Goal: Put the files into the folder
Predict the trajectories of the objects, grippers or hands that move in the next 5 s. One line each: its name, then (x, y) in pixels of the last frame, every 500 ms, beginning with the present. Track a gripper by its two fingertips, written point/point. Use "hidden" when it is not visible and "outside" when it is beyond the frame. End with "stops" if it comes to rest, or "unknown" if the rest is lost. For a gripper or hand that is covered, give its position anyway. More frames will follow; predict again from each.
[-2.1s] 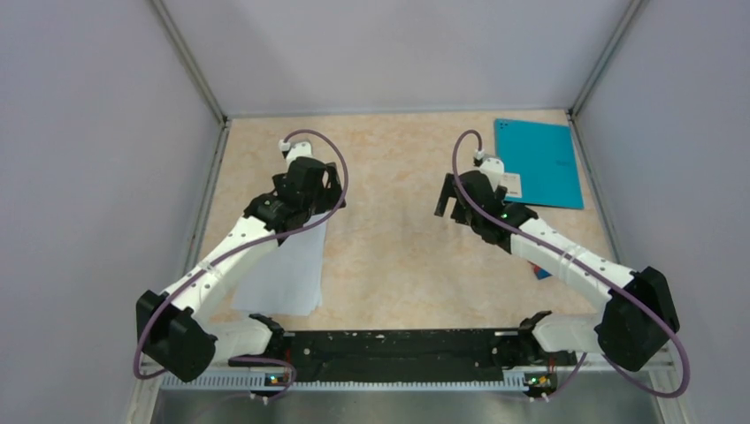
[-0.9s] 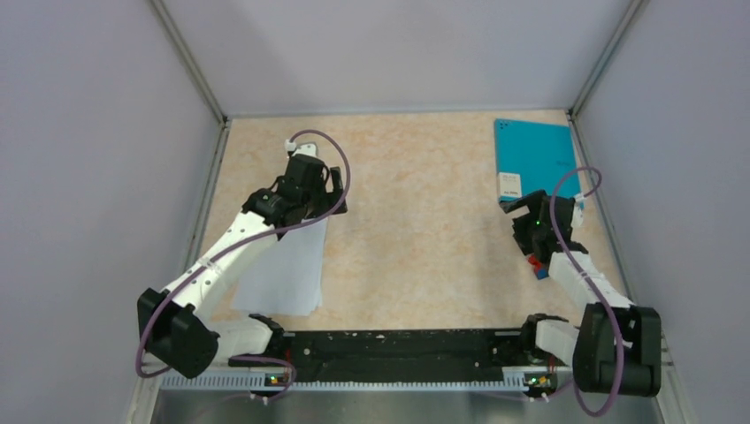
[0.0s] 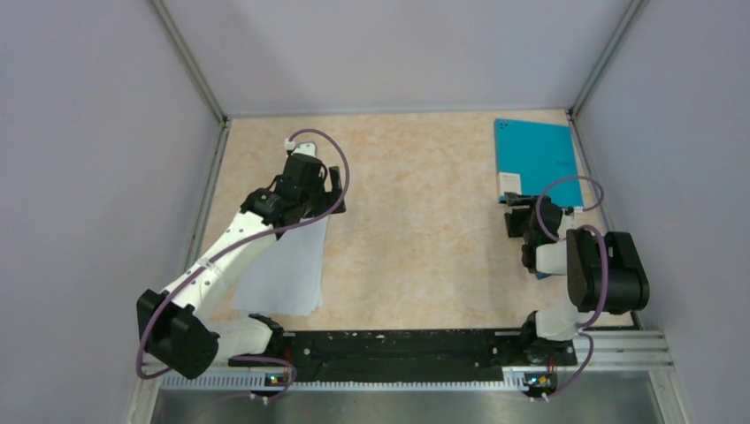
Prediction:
teal folder with black interior: (538, 164) (538, 164) (538, 164) (539, 154) (466, 171) (428, 191) (402, 210) (387, 214) stops
robot's left gripper: (307, 206)/(341, 201) (304, 206)/(339, 201) (304, 206)/(338, 201) (303, 207)/(338, 202) (305, 209)/(339, 203) (323, 223)/(353, 212) (288, 198)/(317, 179) (273, 201)/(301, 182) (282, 219)/(309, 201) (283, 241)/(309, 223) (281, 241)/(306, 222)
robot's right gripper: (508, 193)/(508, 211) (509, 190)/(507, 205) (509, 187)/(507, 198) (507, 182)/(507, 182) (437, 198)/(437, 198) (404, 232)/(404, 232) (382, 256)/(396, 252) (367, 273)/(394, 254) (386, 204)/(412, 198) (390, 219)/(402, 215) (396, 217)/(400, 216)

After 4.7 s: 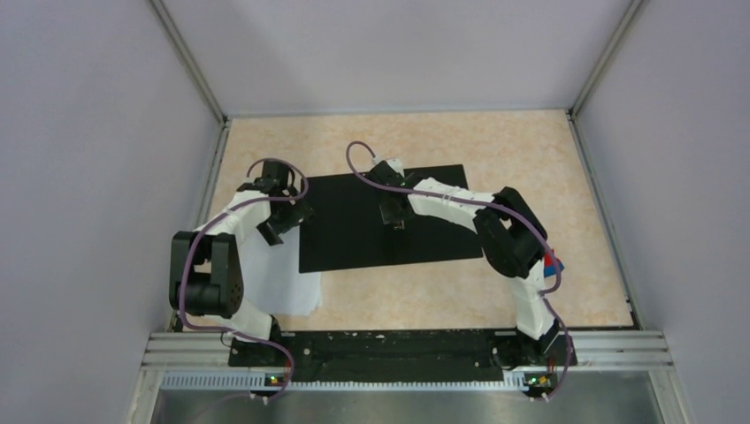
teal folder with black interior: (388, 218) (393, 218) (409, 220) (415, 225) (416, 231) (418, 233) (422, 233) (428, 232) stops
robot's left gripper: (282, 241)/(308, 222) (279, 243)/(304, 223) (275, 251)/(295, 227) (266, 254)/(286, 230) (274, 235)/(300, 215) (320, 238)/(349, 228) (344, 249)/(369, 242) (355, 251)/(380, 244) stops
robot's right gripper: (391, 218)/(399, 216) (399, 216)/(403, 215) (422, 220)/(425, 220) (416, 224)/(419, 224) (424, 234)/(427, 234) (416, 229)/(431, 226) (430, 234)/(435, 234) (434, 239)/(437, 239) stops

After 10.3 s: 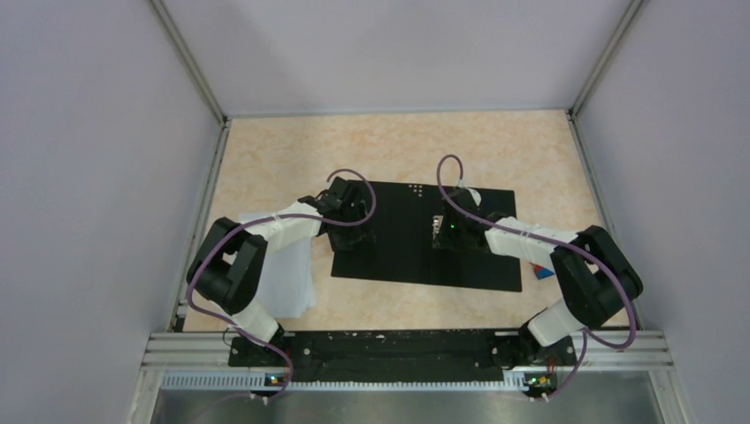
robot's left gripper: (351, 248)/(373, 240) (350, 248)/(372, 240) (350, 248)/(372, 240) (349, 248)/(372, 240) (349, 248)/(372, 240) (342, 248)/(365, 241) (333, 241)/(359, 234) (232, 247)/(253, 221) (222, 276)/(240, 247) (225, 285)/(243, 256) (229, 287)/(246, 259)
robot's right gripper: (436, 242)/(438, 242) (436, 242)/(436, 242) (437, 242)/(437, 242) (440, 241)/(440, 241) (441, 233)/(442, 233) (448, 215)/(453, 216) (434, 223)/(443, 225) (350, 226)/(371, 226) (303, 262)/(324, 258) (294, 289)/(318, 284) (283, 282)/(306, 279)

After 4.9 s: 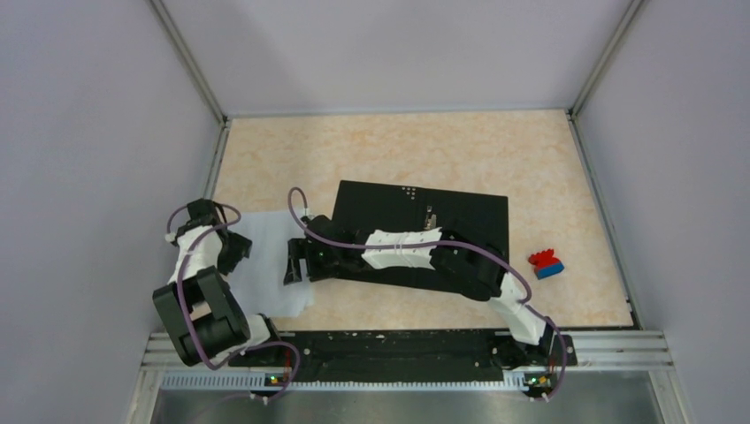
stack of white paper sheets: (268, 262) (260, 258) (258, 258) (258, 258) (258, 258) (259, 257) (266, 250) (272, 245) (273, 241) (267, 231) (287, 238)
robot's left gripper: (228, 287)/(245, 258) (236, 289)/(252, 262) (226, 270)/(243, 241) (206, 252)/(223, 224) (212, 257)/(227, 229) (217, 252)/(229, 223) (234, 243)/(245, 214) (245, 240)/(255, 211) (250, 239)/(262, 211) (255, 237)/(267, 210) (265, 234)/(279, 208)
robot's right gripper: (285, 284)/(309, 280) (274, 274)/(296, 273) (285, 247)/(308, 247) (284, 237)/(306, 236) (283, 238)/(304, 236) (283, 238)/(305, 236) (277, 234)/(300, 232) (274, 231)/(296, 230) (279, 226)/(297, 231) (268, 205)/(282, 212) (286, 220)/(307, 226)

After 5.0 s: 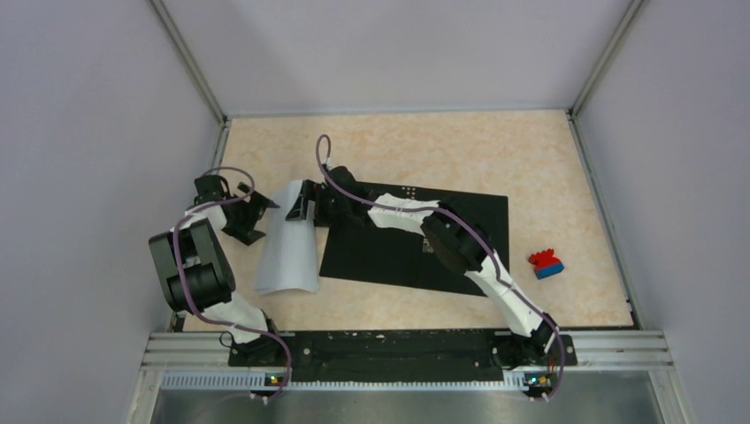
teal folder with black interior: (418, 238) (418, 238) (418, 238) (418, 238) (418, 238) (418, 238) (418, 238) (416, 237) (396, 235) (378, 238) (377, 238)
stack of white paper sheets: (288, 239) (292, 240) (316, 224) (403, 218) (463, 245) (474, 251) (478, 249) (479, 248) (467, 236) (448, 217) (441, 221)
robot's left gripper: (265, 235)/(279, 208) (267, 236)/(282, 210) (251, 216)/(271, 191) (321, 210)/(346, 193) (355, 222)/(381, 207) (362, 205)/(392, 196) (407, 227)/(438, 231) (400, 225)/(431, 229) (372, 224)/(403, 224) (360, 228)/(391, 231) (358, 191)/(391, 191)
robot's right gripper: (286, 220)/(307, 226) (294, 222)/(301, 224) (315, 204)/(319, 206) (409, 194)/(413, 197) (469, 219)/(474, 223) (483, 219)/(488, 222) (485, 222)/(491, 226) (485, 223)/(491, 226) (478, 215)/(483, 219) (453, 193)/(458, 196) (450, 212)/(463, 219)

